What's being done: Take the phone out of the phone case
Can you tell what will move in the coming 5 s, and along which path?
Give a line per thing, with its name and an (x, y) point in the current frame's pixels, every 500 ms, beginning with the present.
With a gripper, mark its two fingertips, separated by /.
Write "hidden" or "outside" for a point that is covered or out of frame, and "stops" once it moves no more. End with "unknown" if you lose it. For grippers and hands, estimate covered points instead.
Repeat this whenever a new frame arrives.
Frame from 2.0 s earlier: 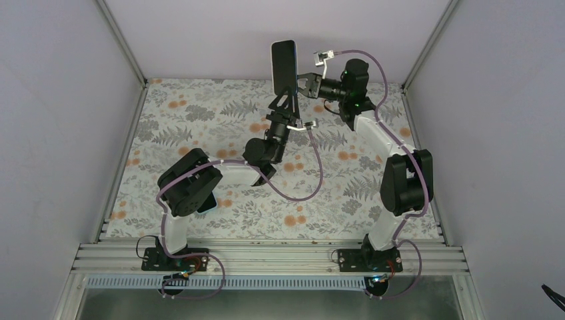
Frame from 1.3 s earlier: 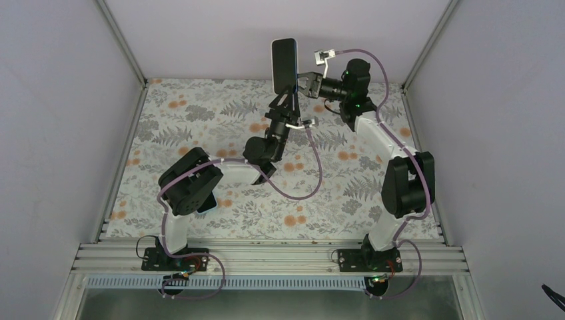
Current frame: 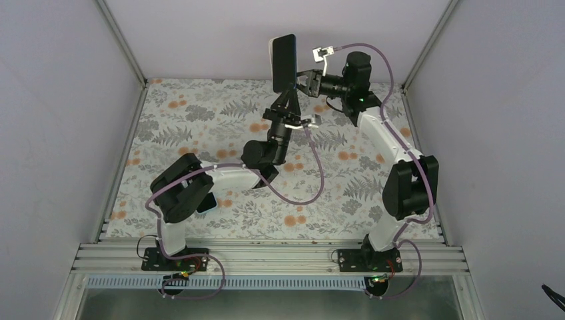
black phone: (284, 64) (277, 89) (255, 115) (254, 130) (259, 141) (261, 149) stops
beige phone case: (282, 64) (297, 67) (316, 99) (326, 141) (335, 144) stops
robot's left gripper: (292, 86)/(293, 86) (289, 110)/(290, 111) (256, 130)/(256, 130) (261, 142)/(261, 143) (267, 151)/(265, 155) (275, 154)/(270, 169) (294, 161)/(288, 186) (210, 93)/(229, 121) (166, 139)/(187, 158) (159, 154)/(182, 169) (159, 162)/(181, 176)
robot's right gripper: (286, 78)/(287, 78) (302, 75)/(303, 75) (321, 112)/(322, 112) (333, 151)/(334, 151) (342, 147)/(347, 146) (348, 132)/(358, 130) (343, 116)/(364, 105) (301, 139)/(317, 117) (246, 195)/(246, 187) (212, 224)/(212, 223) (197, 218)/(197, 217)

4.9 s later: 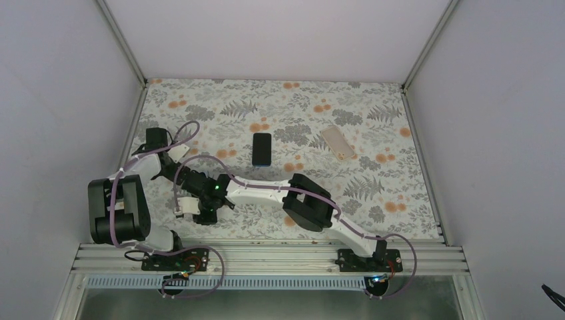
phone in light blue case: hidden hidden hidden (208, 174) (208, 174) (208, 174) (212, 174) (217, 174) (217, 184) (216, 190) (216, 190)
robot's left gripper: (160, 161)/(182, 175) (158, 163)/(181, 176) (159, 162)/(182, 175) (150, 161)/(175, 172) (148, 162)/(173, 172) (148, 164)/(173, 174) (150, 162)/(176, 172) (174, 150)/(193, 158) (190, 149)/(199, 154) (181, 150)/(188, 153) (161, 146)/(177, 152)
robot's right gripper: (196, 220)/(196, 220) (211, 199)/(211, 199) (212, 199)/(213, 174) (211, 178)/(215, 158) (216, 186)/(221, 168) (216, 190)/(221, 168) (217, 188)/(221, 169) (222, 181)/(226, 160) (216, 166)/(221, 145) (213, 171)/(219, 144) (219, 199)/(227, 176)

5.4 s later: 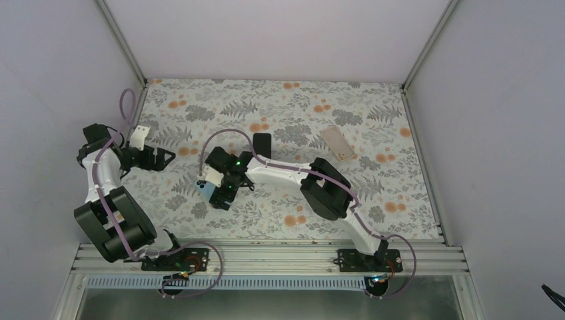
phone in light blue case: (216, 190) (213, 192) (211, 193) (212, 191) (213, 189) (213, 190) (213, 191) (215, 188) (220, 177) (223, 168) (226, 165)
robot's left gripper: (153, 149)/(174, 155) (147, 149)/(171, 155) (145, 143)/(170, 152) (164, 139)/(186, 158) (167, 136)/(187, 158) (166, 138)/(186, 160) (167, 143)/(186, 165) (163, 144)/(182, 167) (174, 145)/(187, 174) (184, 147)/(193, 174) (184, 139)/(194, 166)
robot's right gripper: (215, 207)/(225, 185) (213, 206)/(224, 184) (213, 204)/(222, 185) (216, 198)/(222, 181) (225, 198)/(232, 175) (216, 203)/(221, 179) (212, 204)/(215, 181) (212, 200)/(215, 182) (219, 180)/(225, 165) (223, 173)/(228, 160) (223, 168)/(227, 156)

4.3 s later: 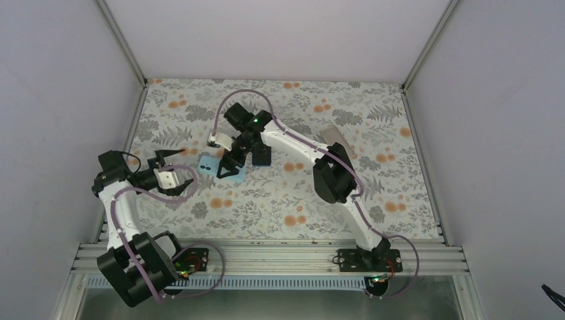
phone in light blue case: (222, 169) (225, 166) (228, 162) (231, 158) (233, 152) (235, 147) (236, 141) (237, 137) (237, 136) (237, 128) (237, 126)
robot's left gripper: (183, 150)/(193, 178) (188, 149)/(197, 175) (180, 126)/(190, 156) (172, 112)/(189, 126) (187, 129)/(199, 128) (210, 132)/(218, 128) (218, 134)/(224, 128) (225, 134)/(229, 130) (227, 133)/(228, 132) (229, 125)/(230, 125) (223, 123)/(223, 125)
robot's right gripper: (220, 175)/(225, 161) (225, 171)/(229, 159) (228, 168)/(231, 156) (229, 164)/(232, 151) (230, 158)/(235, 143) (231, 153)/(236, 137) (233, 149)/(239, 131) (235, 144)/(241, 126) (235, 143)/(242, 125) (241, 144)/(249, 119) (257, 148)/(260, 122)

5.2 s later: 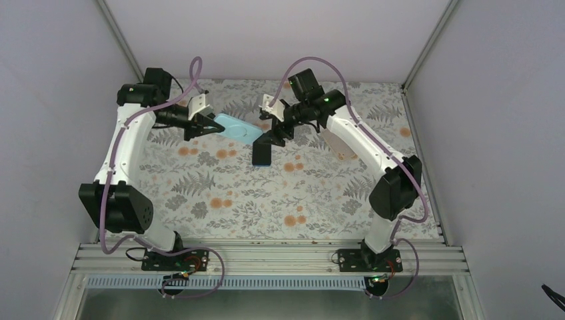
phone in light blue case: (237, 129) (240, 128) (253, 119) (256, 112) (259, 118) (254, 117) (252, 113) (248, 108) (239, 109) stops
robot's left gripper: (224, 125)/(224, 128) (226, 125)/(226, 128) (225, 106)/(227, 132) (221, 94)/(231, 105) (227, 111)/(234, 109) (230, 114)/(235, 110) (220, 106)/(225, 102) (223, 111)/(228, 106) (228, 111)/(229, 109) stops
robot's right gripper: (259, 142)/(261, 119) (253, 132)/(253, 129) (266, 130)/(266, 128) (275, 119)/(276, 117) (278, 120)/(279, 119) (267, 119)/(267, 118) (269, 117)/(269, 116) (265, 111)/(265, 111) (253, 114)/(253, 114) (252, 110)/(253, 110) (252, 112)/(253, 106)

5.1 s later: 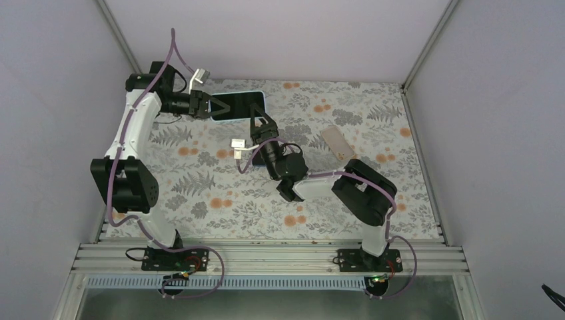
phone in light blue case: (237, 105) (234, 100) (229, 112) (233, 129) (237, 135) (239, 138) (244, 142) (248, 153) (251, 161) (253, 157) (254, 156)
robot's left gripper: (229, 109)/(229, 108) (223, 97)/(224, 99) (219, 109)/(220, 112) (222, 129)/(222, 133) (227, 133)/(227, 137) (228, 136)/(228, 139) (232, 135)/(232, 139) (238, 158)/(238, 161) (240, 156)/(239, 160) (240, 152)/(240, 156) (241, 151)/(241, 155)
robot's right gripper: (252, 111)/(253, 105) (257, 88)/(274, 64) (261, 140)/(265, 108) (262, 145)/(261, 117) (261, 146)/(260, 119) (262, 148)/(260, 121) (267, 145)/(264, 120) (279, 118)/(286, 97) (292, 143)/(293, 117) (284, 157)/(284, 131) (283, 157)/(282, 130)

